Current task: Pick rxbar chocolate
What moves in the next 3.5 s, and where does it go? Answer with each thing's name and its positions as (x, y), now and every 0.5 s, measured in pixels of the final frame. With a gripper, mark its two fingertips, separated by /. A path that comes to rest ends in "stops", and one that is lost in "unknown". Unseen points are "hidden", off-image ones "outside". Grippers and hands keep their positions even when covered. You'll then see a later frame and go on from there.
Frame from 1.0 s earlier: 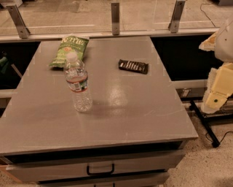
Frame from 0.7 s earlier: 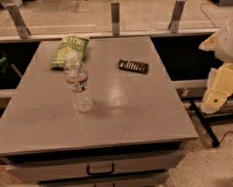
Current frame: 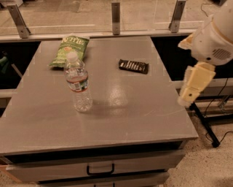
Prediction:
black chocolate RXBAR: (134, 66) (134, 66) (134, 66) (134, 66) (134, 66) (133, 67) (130, 68) (129, 68)
robot gripper: (183, 103)/(179, 45) (163, 92)/(165, 44) (143, 81)/(151, 43) (135, 79)/(146, 48) (130, 80)/(140, 56) (128, 77)/(135, 60) (128, 74)/(132, 62) (129, 73)/(131, 64)

